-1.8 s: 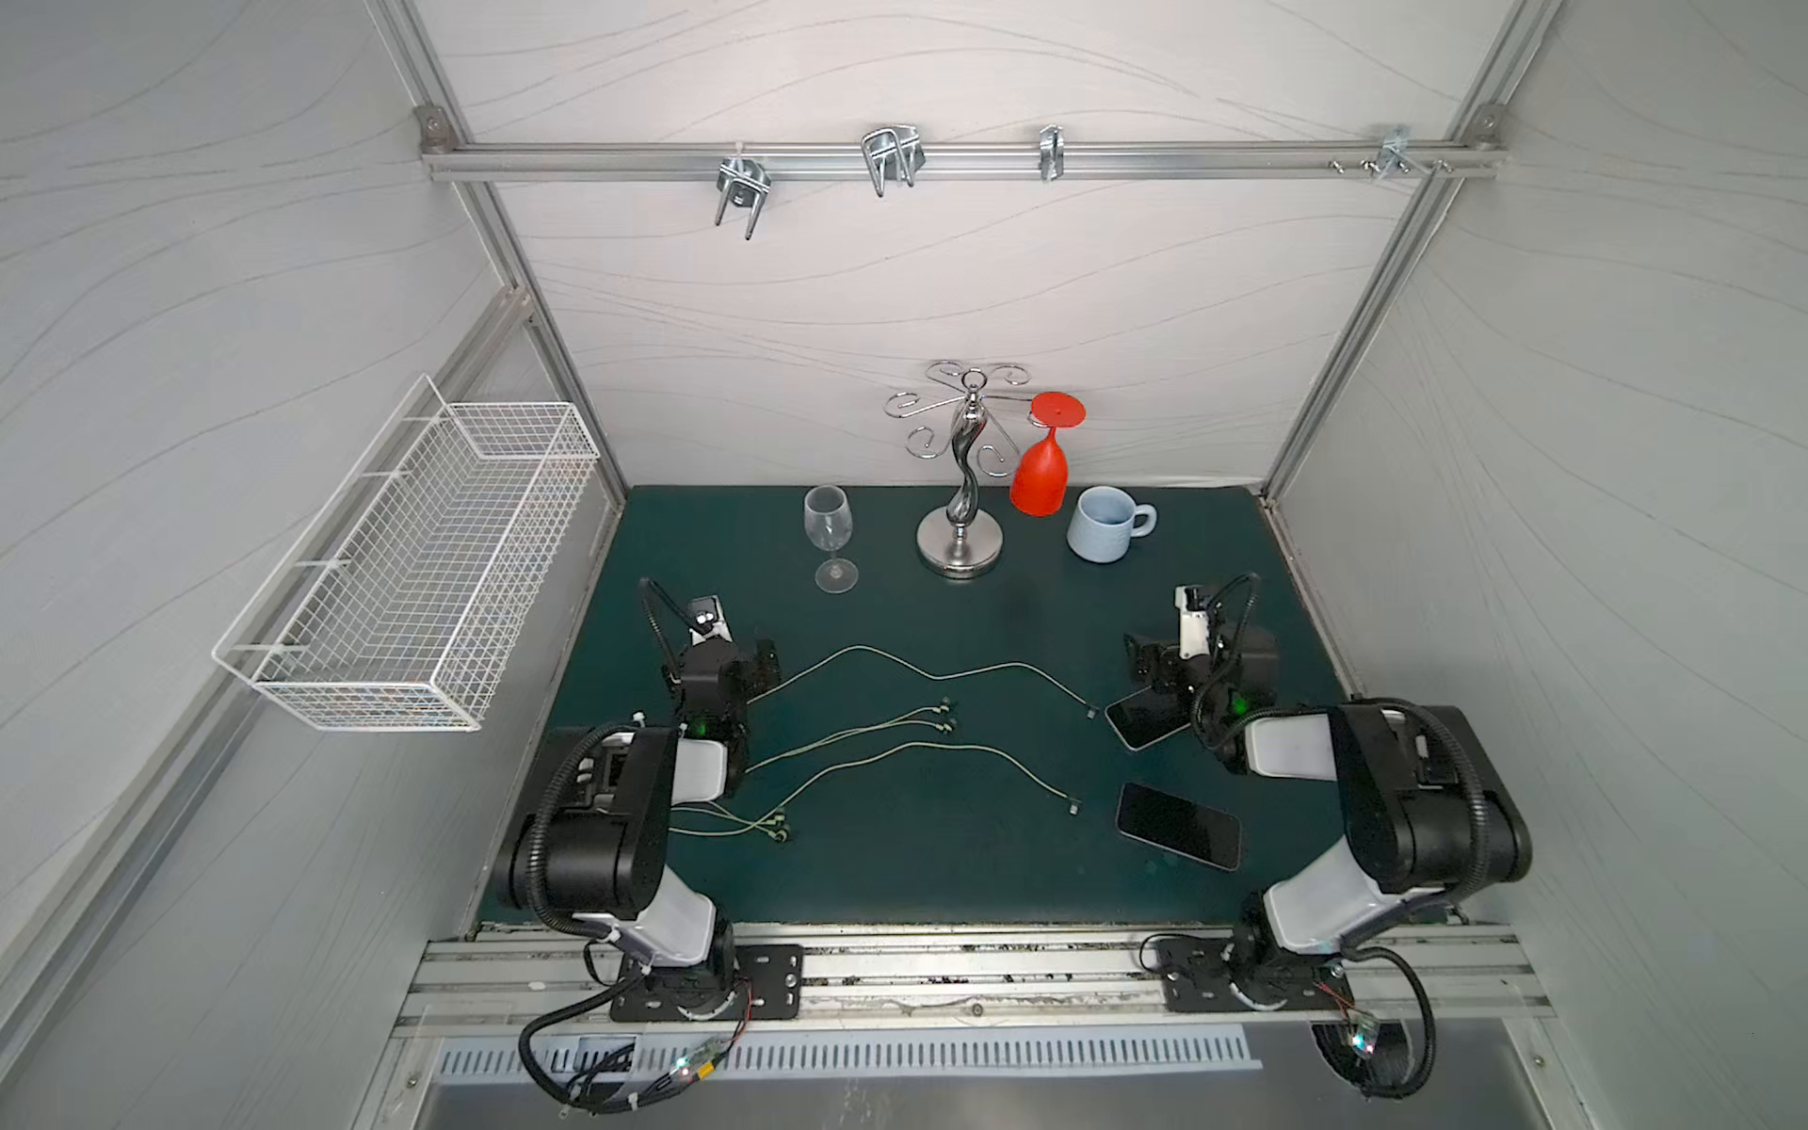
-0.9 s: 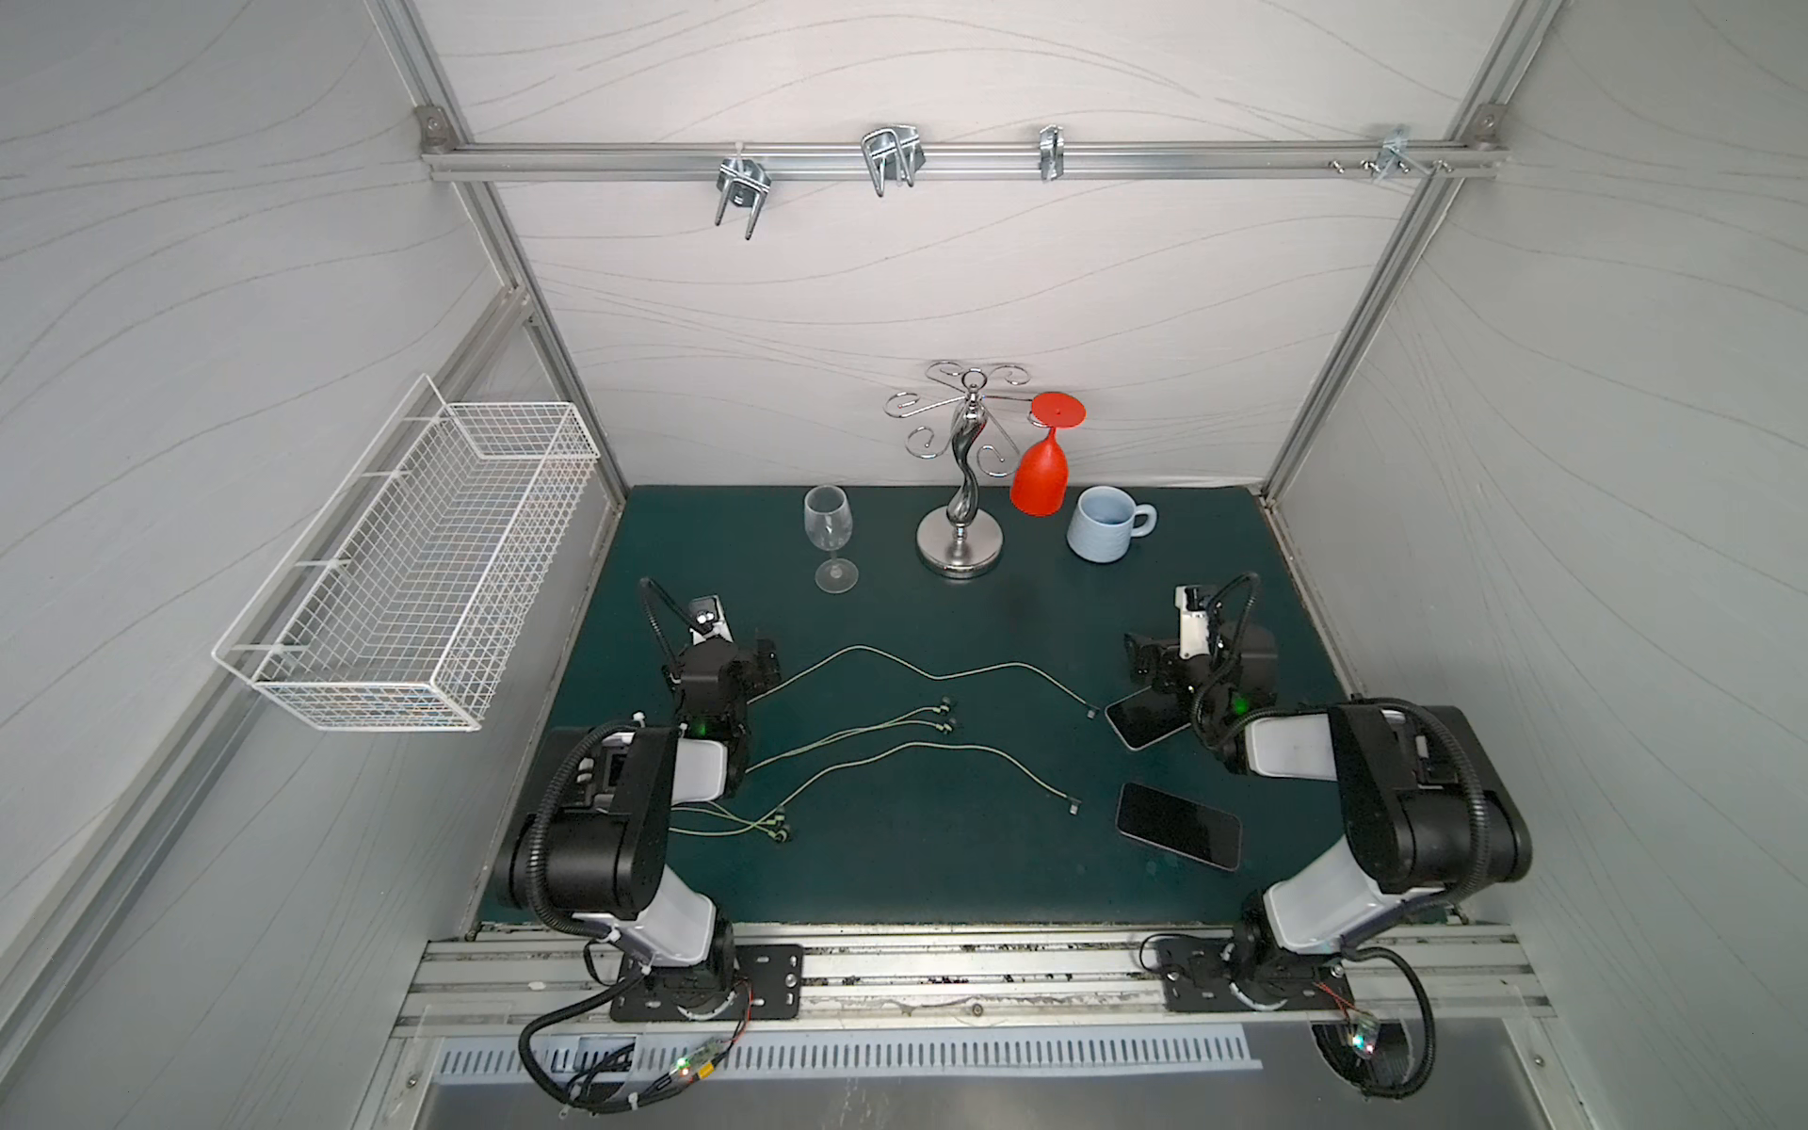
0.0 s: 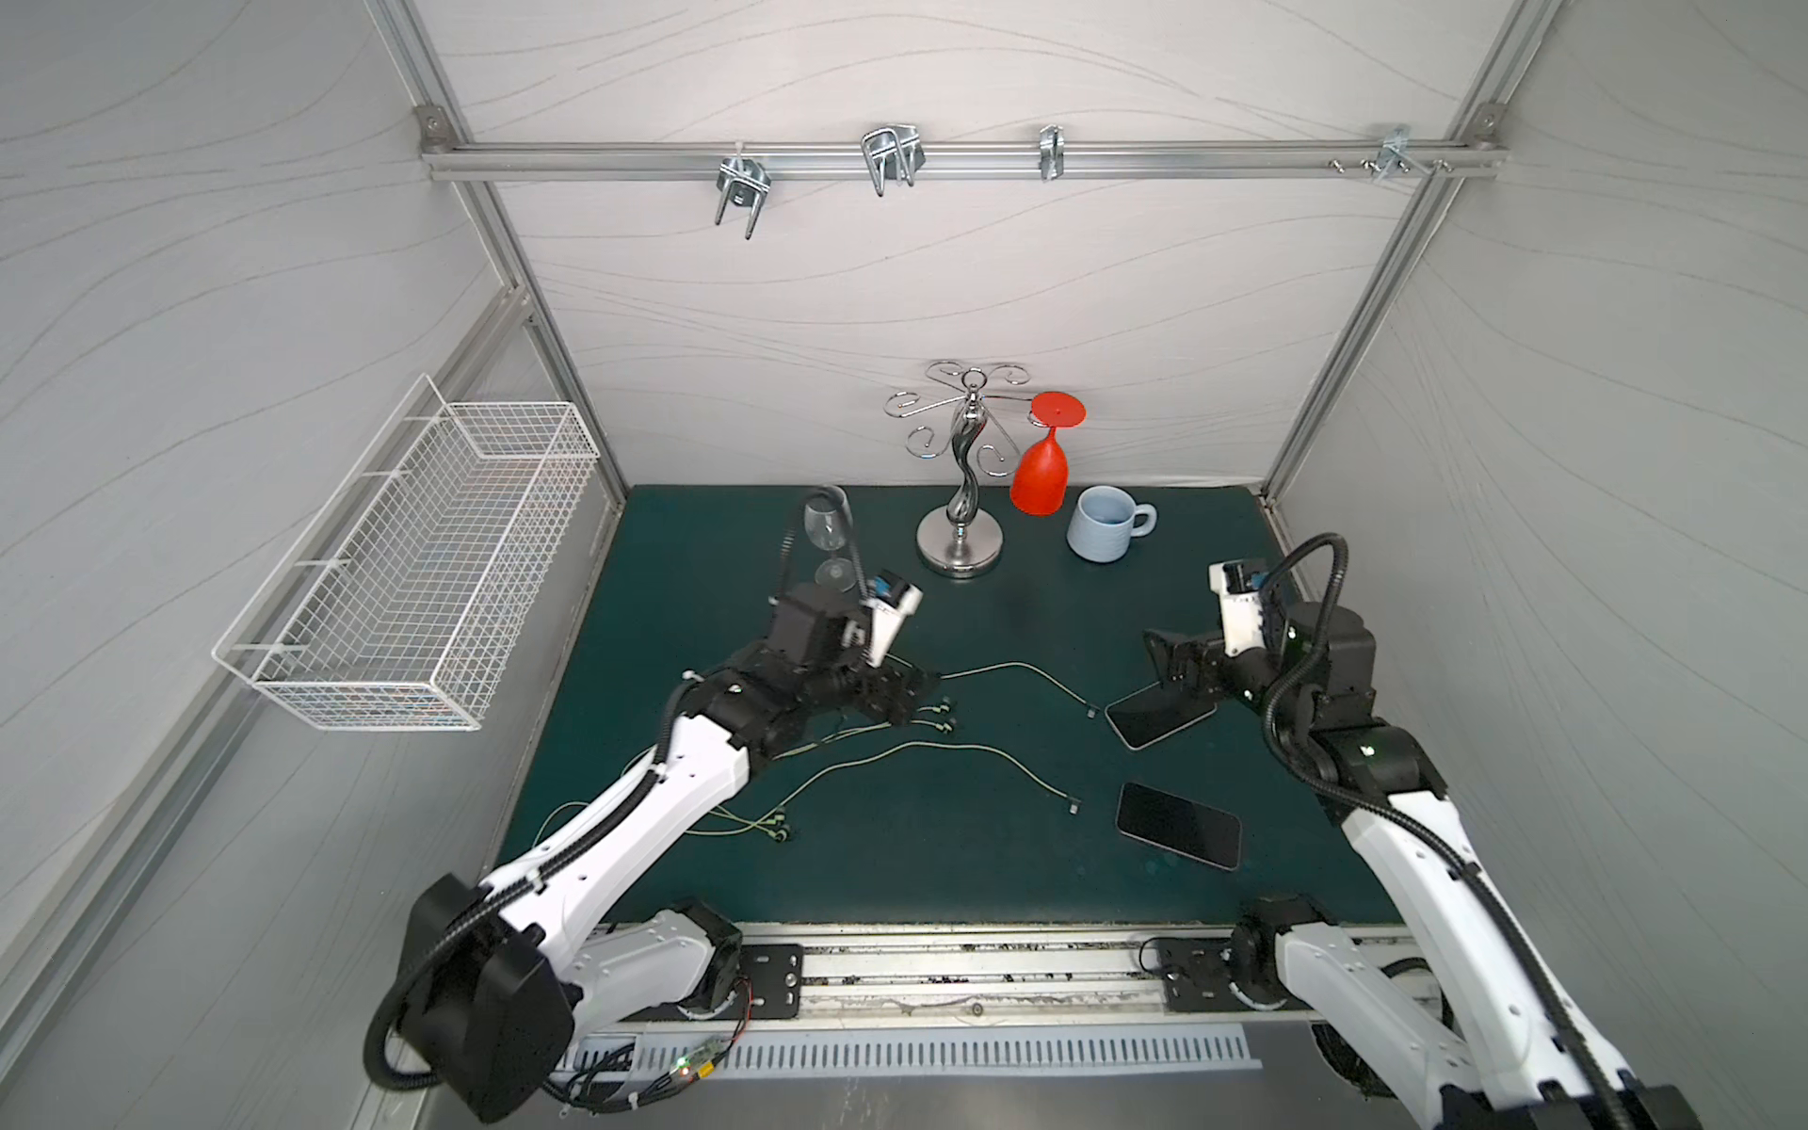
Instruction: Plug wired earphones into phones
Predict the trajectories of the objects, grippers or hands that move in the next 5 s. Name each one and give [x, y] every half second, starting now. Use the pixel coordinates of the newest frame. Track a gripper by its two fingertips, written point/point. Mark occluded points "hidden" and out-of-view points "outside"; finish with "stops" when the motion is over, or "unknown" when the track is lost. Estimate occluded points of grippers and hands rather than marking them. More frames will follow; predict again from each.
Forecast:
left gripper: [946, 686]/[932, 709] [1018, 748]/[1000, 761] [1058, 783]/[1039, 792] [1074, 791]/[1054, 799] [1088, 791]/[1068, 799] [1086, 791]/[1068, 799] [1082, 793]/[1068, 801] [1075, 795]/[1066, 802] [1057, 781]/[1051, 786] [1030, 751]/[1024, 756] [1031, 723]/[1025, 729]
right gripper: [1147, 636]/[1153, 661] [1187, 688]/[1191, 711] [1208, 713]/[1210, 736] [1204, 716]/[1208, 739] [1188, 720]/[1194, 743] [1185, 718]/[1190, 741] [1184, 718]/[1189, 740] [1184, 708]/[1189, 733] [1176, 685]/[1183, 712] [1162, 655]/[1170, 685] [1106, 668]/[1117, 696]

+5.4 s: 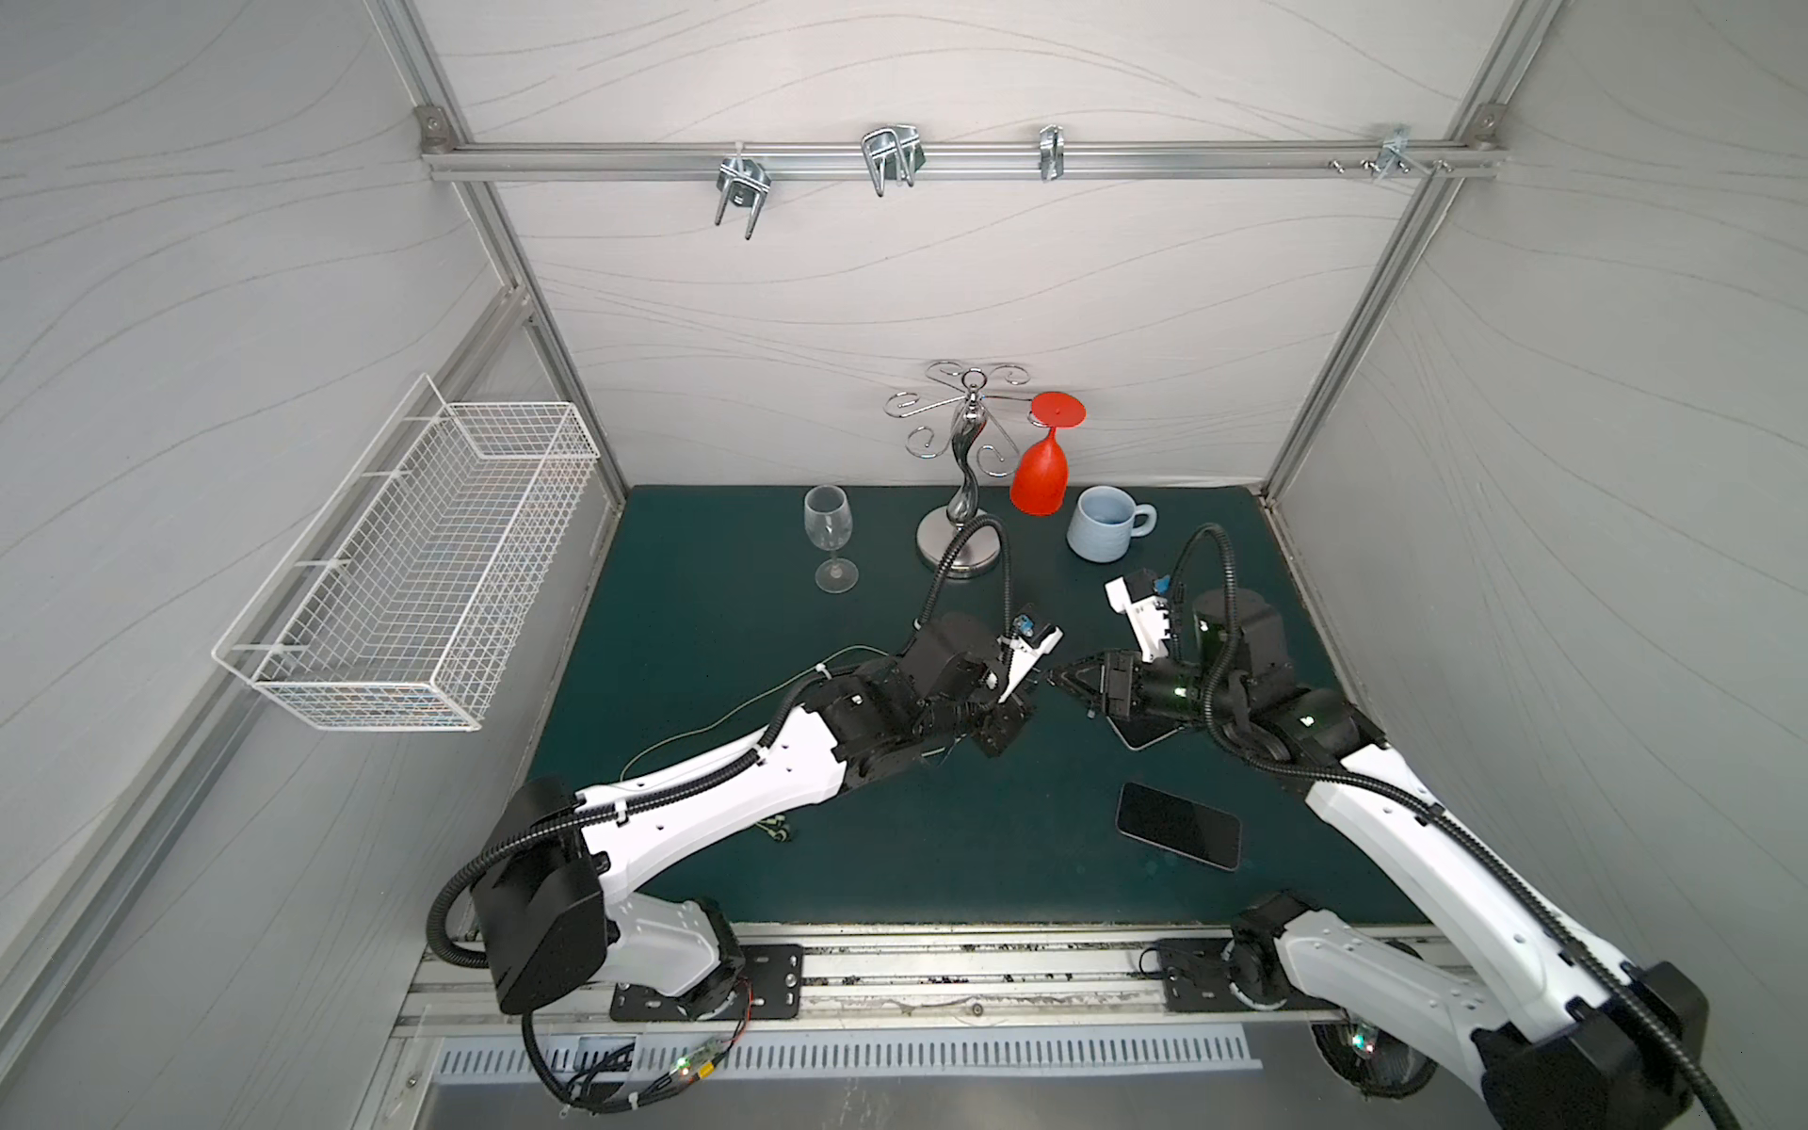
left gripper: [1034, 706]/[1028, 712] [1040, 701]/[1034, 706] [1037, 721]/[1034, 729] [1046, 732]/[1043, 742] [1053, 734]/[1050, 747] [1052, 737]/[1049, 747] [1035, 716]/[1033, 725] [1009, 695]/[1007, 703] [966, 706]/[966, 715] [949, 724]/[949, 733] [951, 726]/[951, 734]
right gripper: [1057, 672]/[1071, 698] [1045, 672]/[1059, 695] [1059, 709]/[1066, 724] [1047, 731]/[1051, 741] [1038, 737]/[1041, 746] [1039, 735]/[1042, 752] [1075, 757]/[1069, 775] [1122, 787]/[1107, 809] [1172, 807]/[1153, 849] [1194, 806]/[1179, 857] [1198, 808]/[1184, 859]

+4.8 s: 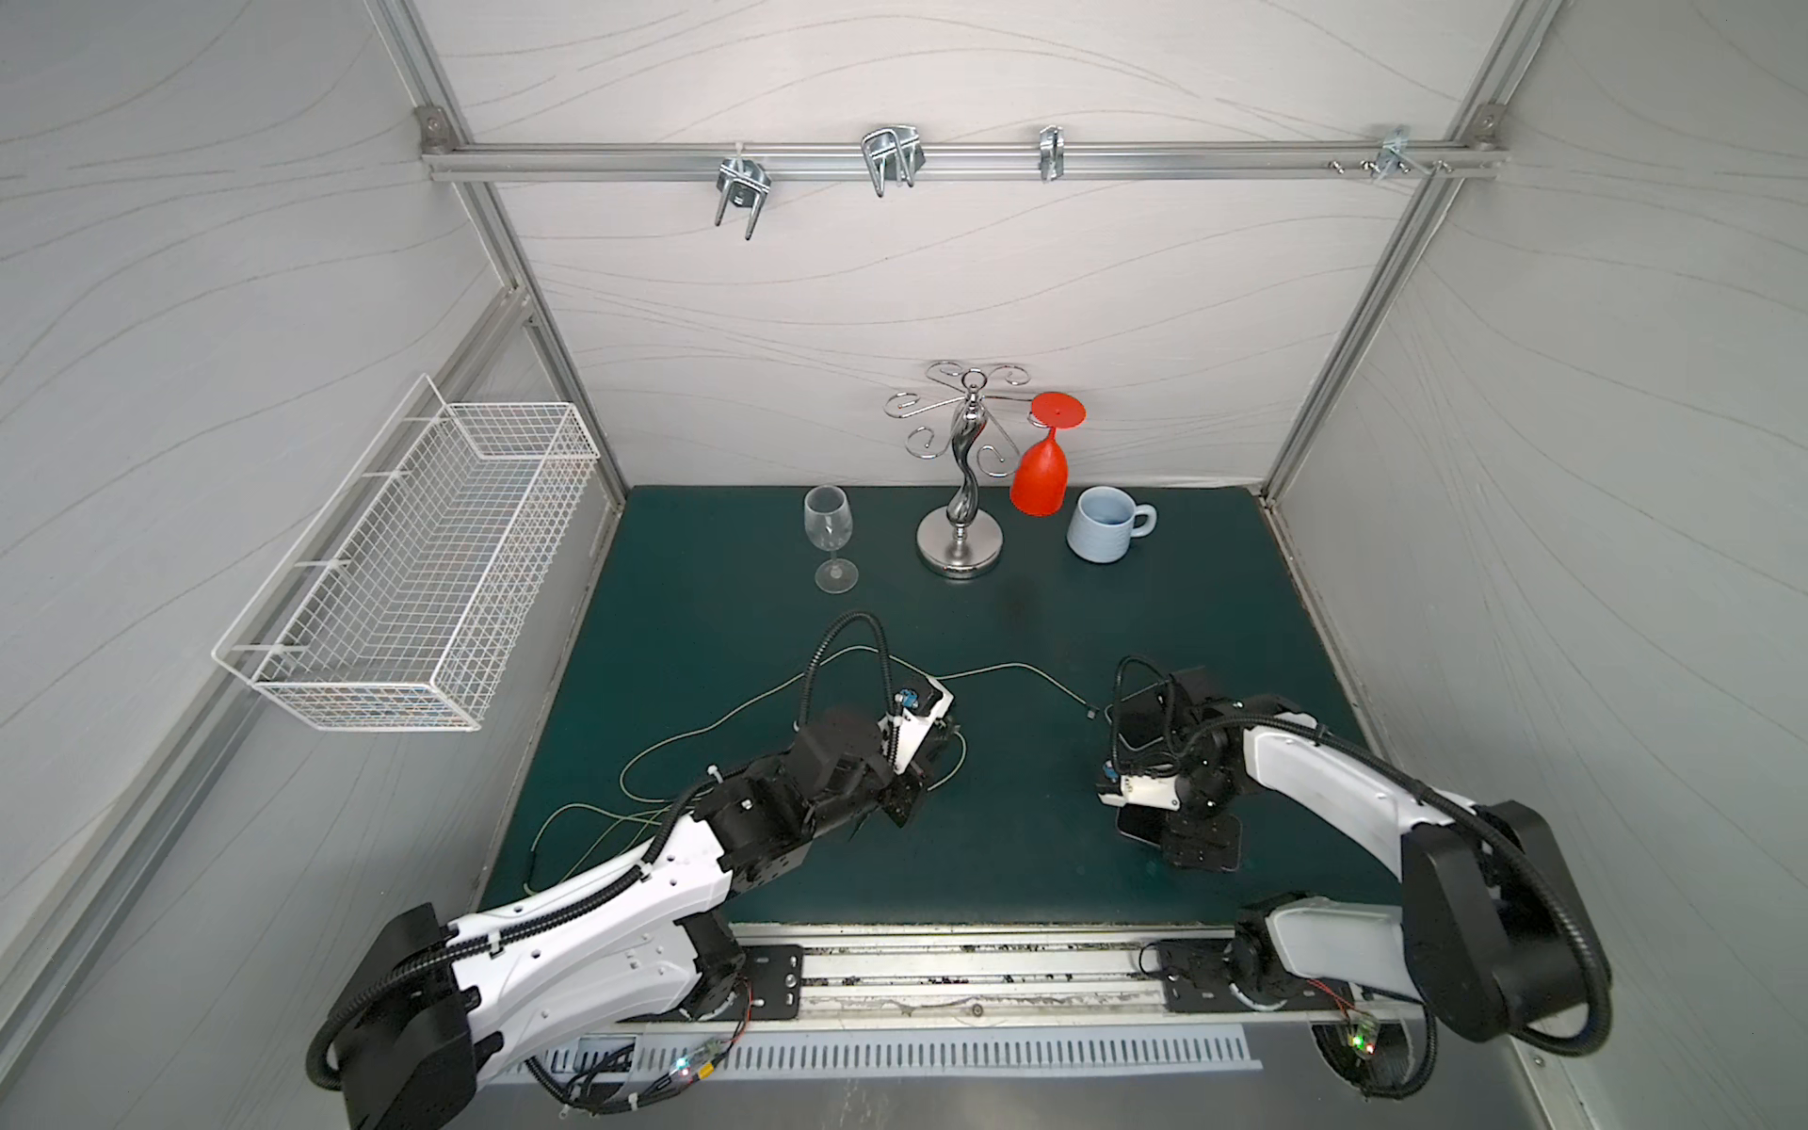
black phone with blue edge: [1178, 825] [1178, 825] [1158, 805] [1144, 765] [1129, 747] [1114, 728] [1105, 715] [1102, 718] [1099, 715] [1101, 722] [1109, 739]
left gripper: [949, 726]/[949, 734] [955, 726]/[955, 734] [975, 702]/[975, 710] [1003, 685]/[1003, 693] [1018, 690]/[1018, 698] [1033, 695]/[1033, 703] [1045, 698]/[1045, 706] [1048, 698]/[1048, 706] [1048, 698]/[1048, 706] [1046, 705]/[1045, 717] [1034, 714]/[1030, 731]
right gripper: [1198, 808]/[1184, 859] [1198, 808]/[1184, 859] [1184, 790]/[1169, 842] [1169, 750]/[1155, 807] [1152, 729]/[1140, 788] [1135, 708]/[1125, 769] [1124, 692]/[1116, 754] [1122, 695]/[1113, 757] [1122, 692]/[1113, 754] [1122, 697]/[1113, 760] [1129, 714]/[1121, 775]

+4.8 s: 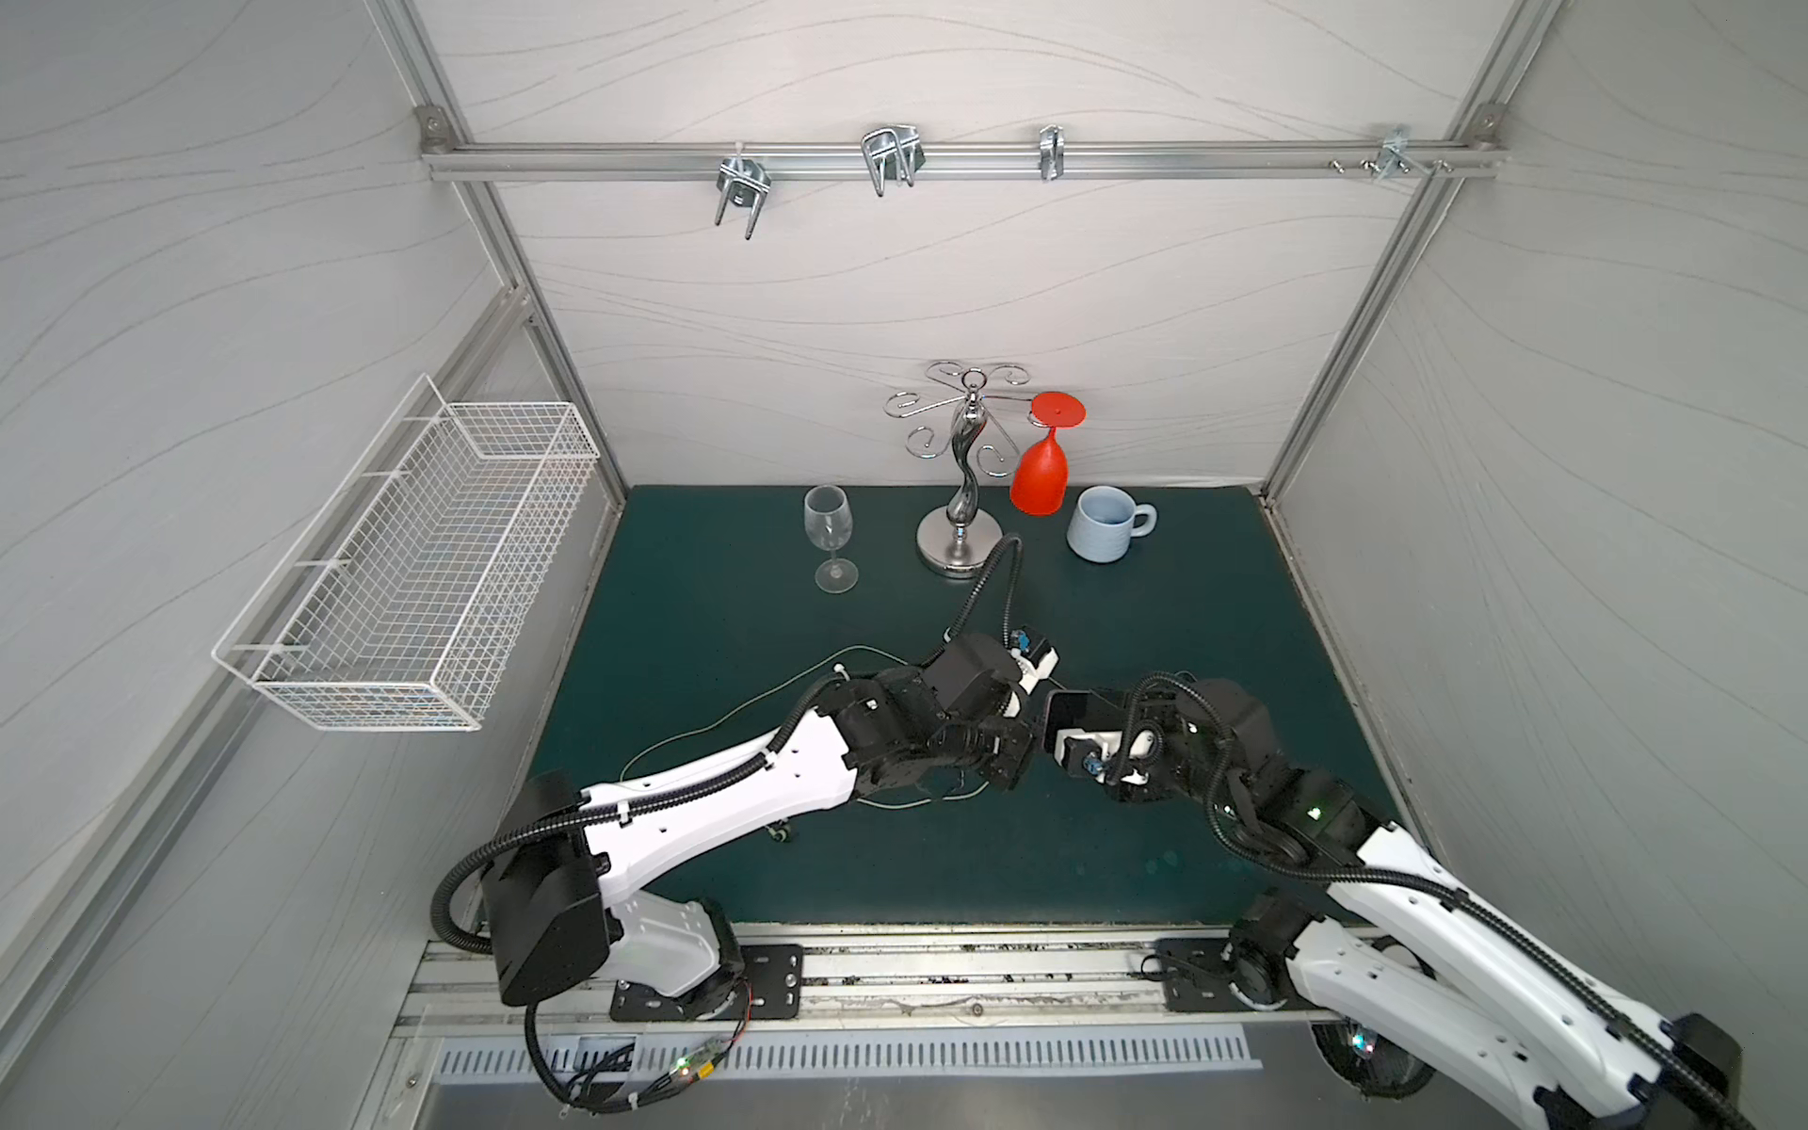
black phone with blue edge: [1102, 726] [1120, 759] [1138, 792] [1155, 825] stops
left gripper: [1045, 709]/[1042, 723] [1018, 722]/[1010, 742] [991, 735]/[978, 761] [963, 749]/[946, 780] [955, 774]/[929, 799] [1000, 709]/[975, 729] [1023, 692]/[997, 703] [1019, 681]/[997, 692] [1015, 669]/[997, 680] [995, 683]/[986, 690] [989, 668]/[983, 676]
right gripper: [1122, 701]/[1113, 763] [1140, 734]/[1132, 794] [1159, 768]/[1151, 825] [1178, 802]/[1170, 856] [1181, 797]/[1170, 859] [1141, 686]/[1155, 718] [1164, 678]/[1178, 706] [1165, 686]/[1178, 714] [1166, 693]/[1178, 722] [1158, 693]/[1170, 722] [1122, 690]/[1135, 720]

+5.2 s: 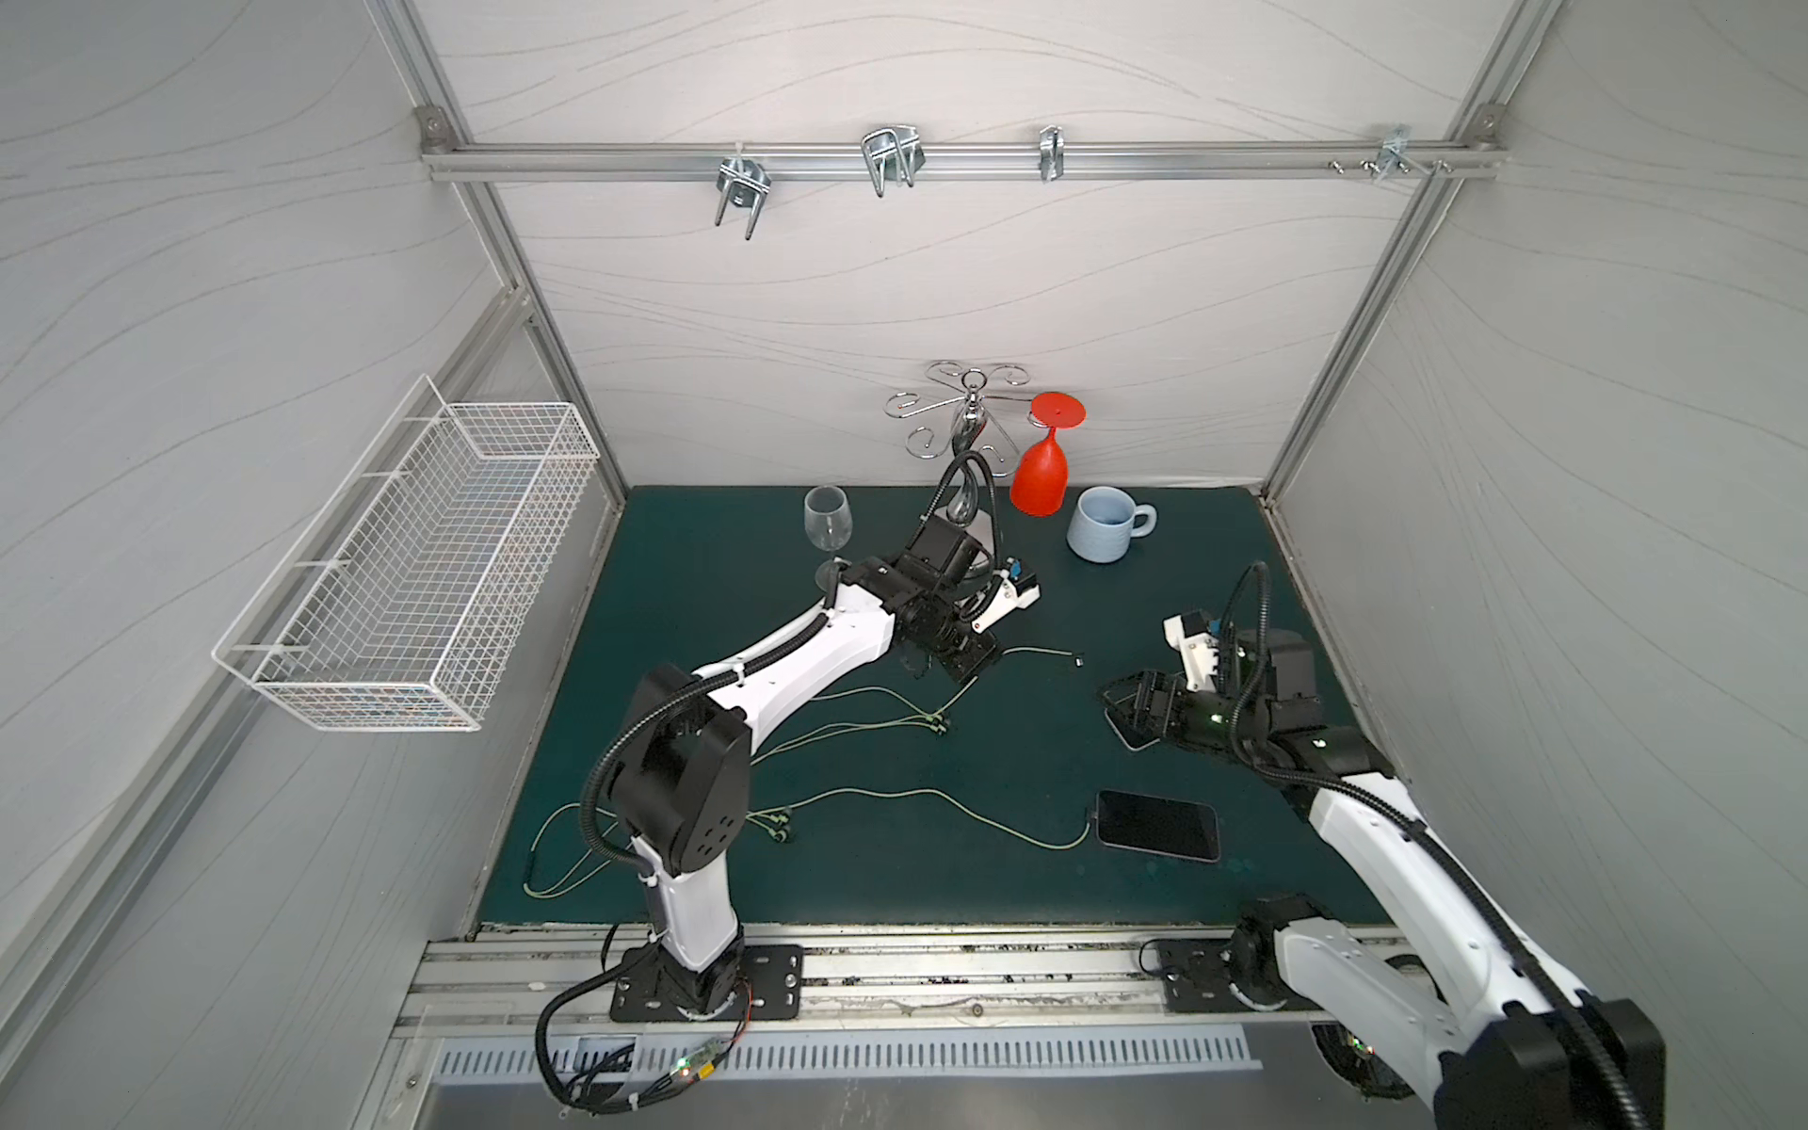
left gripper: [992, 653]/[986, 661] [1001, 643]/[996, 651] [1010, 644]/[1003, 654] [1007, 650]/[997, 664] [1004, 656]/[991, 674] [1013, 665]/[1001, 683] [1033, 683]/[1018, 699] [1040, 691]/[1025, 706] stops
right gripper: [1102, 689]/[1116, 720] [1087, 677]/[1102, 703] [1082, 657]/[1093, 678] [1083, 653]/[1090, 670] [1084, 649]/[1088, 661] [1070, 672]/[1072, 682] [1044, 698]/[1046, 707] [1021, 702]/[1023, 710] [1010, 705]/[1013, 713] stops

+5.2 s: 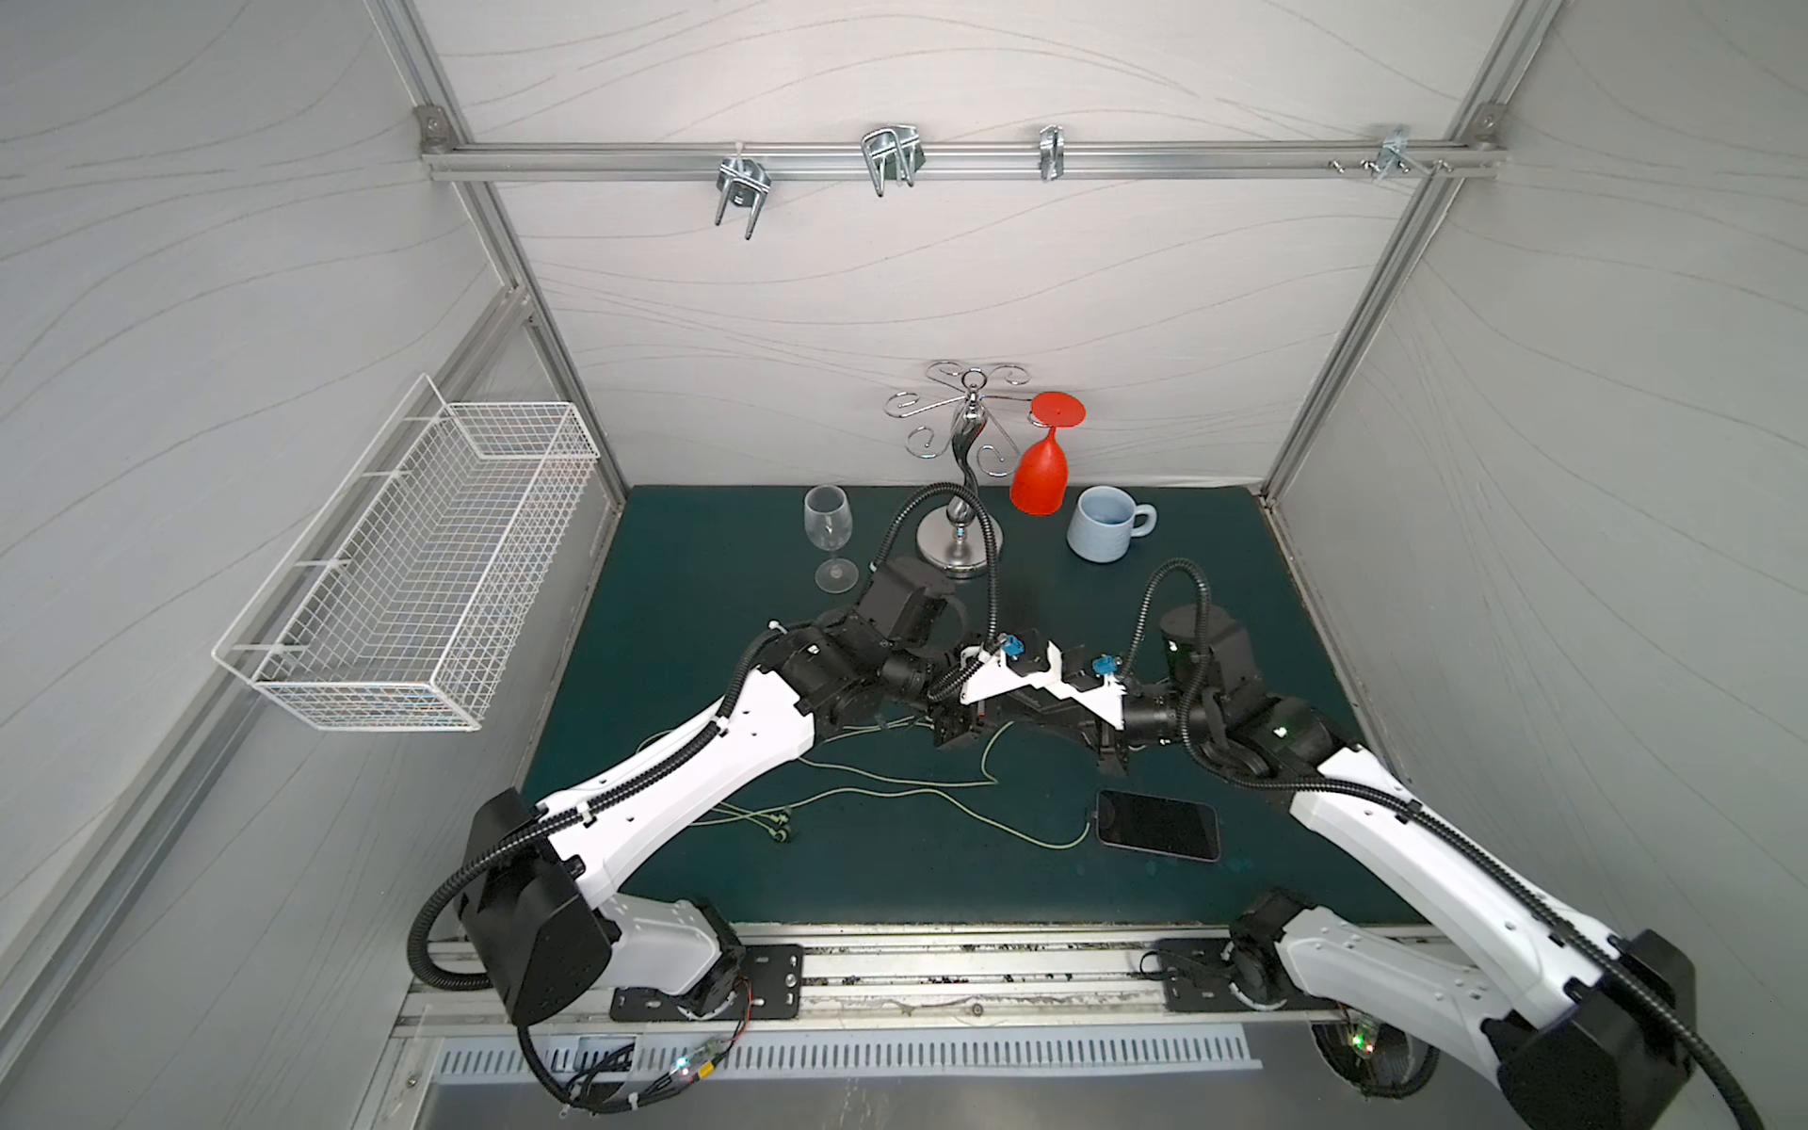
black phone with white edge: [1158, 709] [1158, 709] [1158, 709] [1158, 709] [1158, 709] [1157, 707] [1138, 713] [1117, 721] [1096, 729] stops
left gripper: [1037, 706]/[1031, 715] [1032, 702]/[1026, 710] [1009, 682]/[1004, 690] [994, 676]/[992, 684] [982, 678]/[980, 686] [980, 680]/[977, 688] [980, 682]/[977, 690] [980, 683]/[977, 691] [980, 684]/[977, 692] [972, 684]/[970, 693] [975, 698]/[972, 706]
right gripper: [1006, 706]/[1009, 715] [1022, 697]/[1029, 719] [1096, 681]/[1115, 700] [1189, 633]/[1215, 661] [1192, 663]/[1224, 703] [1172, 689]/[1206, 730] [1159, 691]/[1192, 730] [1143, 693]/[1178, 731] [1127, 695]/[1164, 732] [1080, 696]/[1107, 722] [1102, 709]/[1105, 749]

